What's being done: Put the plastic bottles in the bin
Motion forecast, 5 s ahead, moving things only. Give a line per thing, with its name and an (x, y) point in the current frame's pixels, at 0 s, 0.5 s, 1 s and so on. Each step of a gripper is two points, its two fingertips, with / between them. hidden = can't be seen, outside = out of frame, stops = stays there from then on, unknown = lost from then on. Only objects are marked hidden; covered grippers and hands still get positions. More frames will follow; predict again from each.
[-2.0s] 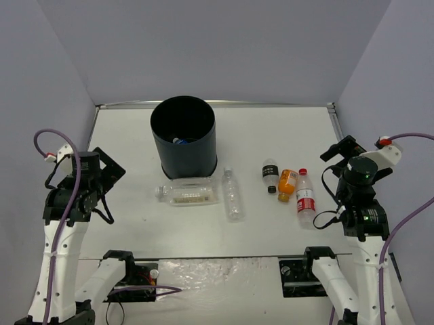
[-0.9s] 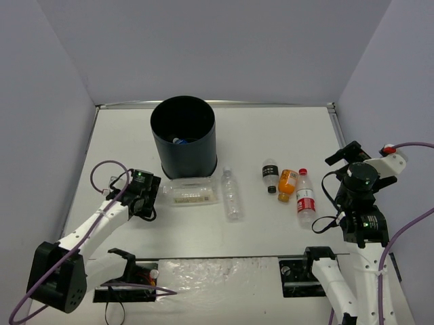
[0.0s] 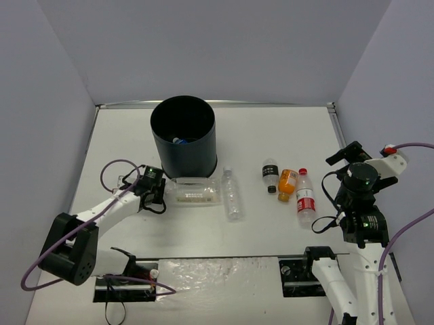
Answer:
large clear square bottle: (191, 191) (183, 170) (183, 150) (175, 110) (182, 132) stops
slim clear white-capped bottle: (231, 194) (231, 194) (231, 194) (231, 194) (231, 194) (231, 194) (231, 192) (236, 136) (165, 101) (188, 115) (192, 114)
robot's left gripper: (162, 192)/(163, 183) (147, 166)/(150, 157) (145, 137)/(150, 129) (132, 95)/(138, 86) (136, 116)/(156, 96) (111, 115)/(140, 101) (105, 182)/(131, 167) (102, 189)/(127, 172) stops
robot's right gripper: (342, 151)/(365, 172) (339, 151)/(363, 172) (330, 149)/(355, 167) (322, 147)/(347, 163) (281, 154)/(304, 159) (219, 188)/(243, 183) (226, 191)/(236, 189) (242, 122)/(257, 123) (162, 109)/(175, 100) (158, 118)/(178, 99) (184, 100)/(213, 87)

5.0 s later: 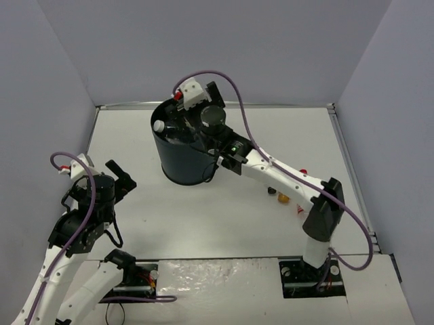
small black-label bottle: (271, 175) (271, 175) (269, 180) (262, 175) (258, 174) (258, 174) hidden hidden (229, 100) (192, 112) (171, 115)
robot's right gripper: (179, 103)/(207, 88) (282, 128)/(309, 134) (268, 162)/(292, 164) (255, 166)/(278, 165) (256, 160)/(280, 163) (243, 170)/(261, 155) (250, 179)/(264, 164) (238, 167)/(248, 157) (199, 95)/(215, 84) (164, 132)/(185, 117) (194, 110)/(222, 99)

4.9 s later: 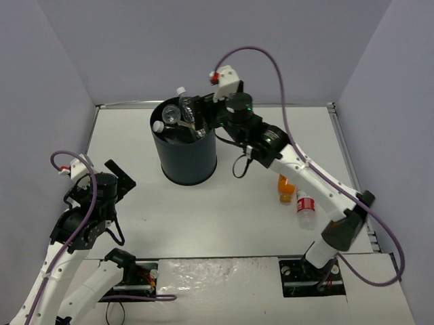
small orange bottle: (287, 186) (287, 186) (287, 186) (284, 186) (268, 178) (202, 130) (176, 120) (178, 138) stops
robot's left gripper: (102, 193)/(125, 175) (102, 193)/(126, 175) (103, 193)/(127, 175) (103, 193)/(127, 175) (103, 193)/(126, 175) (102, 174)/(127, 157) (97, 161)/(124, 145) (93, 164)/(121, 147) (96, 163)/(123, 147) (104, 164)/(131, 149) (102, 169)/(127, 153)
robot's right gripper: (194, 110)/(223, 99) (289, 151)/(315, 160) (279, 171)/(304, 177) (276, 181)/(292, 183) (262, 165)/(276, 165) (182, 93)/(198, 82) (165, 129)/(177, 119) (170, 131)/(192, 116) (215, 99)/(243, 93) (310, 161)/(334, 172) (297, 181)/(320, 191)

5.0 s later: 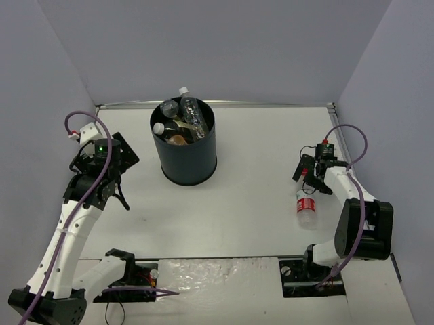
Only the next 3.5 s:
slim clear white-capped bottle: (193, 114) (193, 114) (193, 114) (197, 115) (199, 116) hidden (201, 121) (201, 121)
small black-label bottle: (171, 110) (171, 110) (171, 110) (178, 109) (180, 108) stops
red-label bottle with red cap: (305, 199) (284, 165) (199, 102) (178, 120) (177, 125) (181, 128) (172, 135) (170, 135)
robot's left gripper: (102, 169)/(127, 153) (100, 170)/(124, 153) (96, 171)/(121, 154) (96, 171)/(120, 154) (97, 171)/(121, 154) (98, 171)/(122, 154) (99, 172)/(123, 155) (95, 179)/(119, 162)
robot's right gripper: (297, 181)/(319, 191) (279, 157)/(289, 159) (183, 76)/(194, 70) (163, 119)/(171, 112) (166, 126)/(181, 114) (164, 121)/(185, 105) (207, 74)/(240, 69) (289, 158)/(314, 170)

